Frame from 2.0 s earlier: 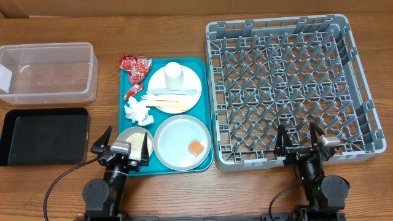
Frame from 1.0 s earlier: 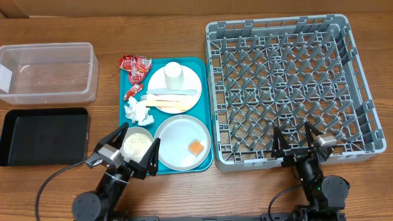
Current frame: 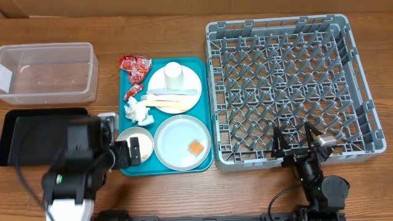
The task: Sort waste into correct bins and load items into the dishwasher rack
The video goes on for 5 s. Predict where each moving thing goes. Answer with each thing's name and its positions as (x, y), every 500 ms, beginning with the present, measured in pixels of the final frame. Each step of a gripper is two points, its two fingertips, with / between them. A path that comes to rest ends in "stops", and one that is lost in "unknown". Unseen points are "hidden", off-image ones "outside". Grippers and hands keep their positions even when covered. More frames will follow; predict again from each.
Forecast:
small grey bowl: (134, 145) (134, 145) (134, 145) (134, 145) (135, 144) (137, 142) (138, 139) (135, 133) (121, 126) (90, 127) (57, 127)
white rice: (138, 147) (138, 147) (138, 147) (138, 147) (139, 146) (141, 144) (141, 141) (136, 136) (122, 128) (91, 130) (58, 129)
robot's left gripper: (103, 148)/(137, 145) (105, 147)/(136, 142) (103, 149)/(133, 141) (108, 152)/(137, 144) (118, 148)/(132, 144) (122, 146)/(125, 145) (124, 146)/(124, 146) (117, 139)/(117, 139) (104, 133)/(104, 133) (69, 136)/(69, 136) (32, 133)/(32, 133)

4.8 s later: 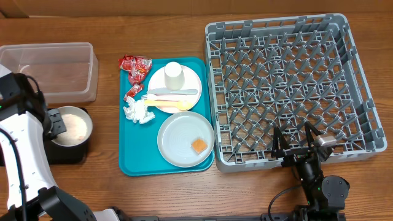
small grey bowl: (71, 126) (36, 128) (20, 130) (14, 129) (13, 128) (11, 127) (12, 129) (11, 128) (13, 129) stops
white rice: (72, 129) (37, 130) hidden hidden hidden (49, 130) (51, 132) stops
robot's left gripper: (48, 135)/(48, 135) (11, 128)/(11, 128) (3, 130)/(3, 130) outside (6, 116)/(6, 116) (1, 114)/(1, 114) (3, 117)/(3, 117) (2, 114)/(2, 114) (4, 114)/(4, 114) (6, 112)/(6, 112) (9, 114)/(9, 114)

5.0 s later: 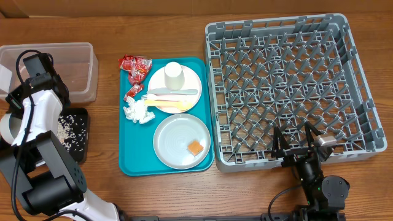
small grey bowl: (15, 129) (14, 127) (15, 123) (17, 120) (15, 124) (15, 124) (12, 123) (12, 120) (10, 122) stops
robot's left gripper: (9, 114)/(9, 114) outside (7, 108)/(7, 108) (10, 103)/(10, 103) (0, 111)/(0, 111) (8, 107)/(8, 107) (0, 110)/(0, 110) outside outside outside outside

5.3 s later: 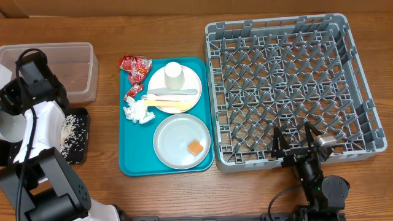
small grey bowl: (12, 124) (9, 119) (15, 114) (25, 109) (53, 106) (85, 103) (117, 101) (145, 105) (150, 117) (145, 134) (140, 140)
robot's left gripper: outside outside (8, 123)/(8, 123) outside (46, 95)/(47, 95) (85, 102)/(85, 102) (105, 108)/(105, 108) (142, 104)/(142, 104) (128, 125)/(128, 125) (130, 147)/(130, 147) (119, 150)/(119, 150)

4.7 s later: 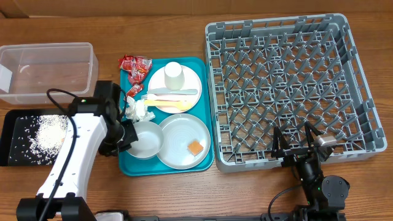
small grey bowl: (144, 140) (137, 141) (136, 143) stops
robot's left gripper: (127, 148)/(127, 148) (121, 151)/(121, 151) (120, 154)/(120, 154) (119, 155)/(120, 154) (118, 156)/(125, 152) (115, 148)/(130, 140) (103, 130)/(122, 121) (49, 138)/(83, 112) (27, 155)/(54, 121) (25, 164)/(49, 128) (26, 166)/(52, 130)
robot's right gripper: (276, 128)/(305, 123) (276, 128)/(305, 123) (275, 129)/(304, 123) (275, 129)/(304, 123) (273, 130)/(302, 123) (271, 133)/(288, 123) (274, 140)/(286, 123) (293, 131)/(305, 114) (273, 90)/(291, 85) (171, 111)/(202, 102) (155, 132)/(184, 125)

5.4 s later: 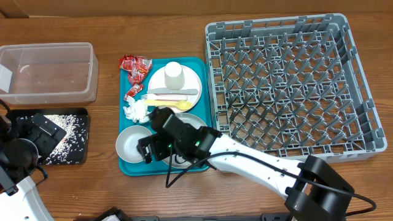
small grey bowl: (135, 144) (135, 144) (135, 144) (135, 144) (135, 144) (134, 144) (132, 147) (134, 139) (149, 113) (207, 56) (246, 62)
robot's right gripper: (139, 152)/(165, 140) (136, 153)/(161, 140) (144, 146)/(166, 138) (148, 145)/(165, 140) (145, 148)/(160, 143) (148, 147)/(156, 144) (150, 145)/(154, 143) (146, 140)/(146, 140) (168, 112)/(168, 112) (231, 62)/(231, 62) (281, 85)/(281, 85)

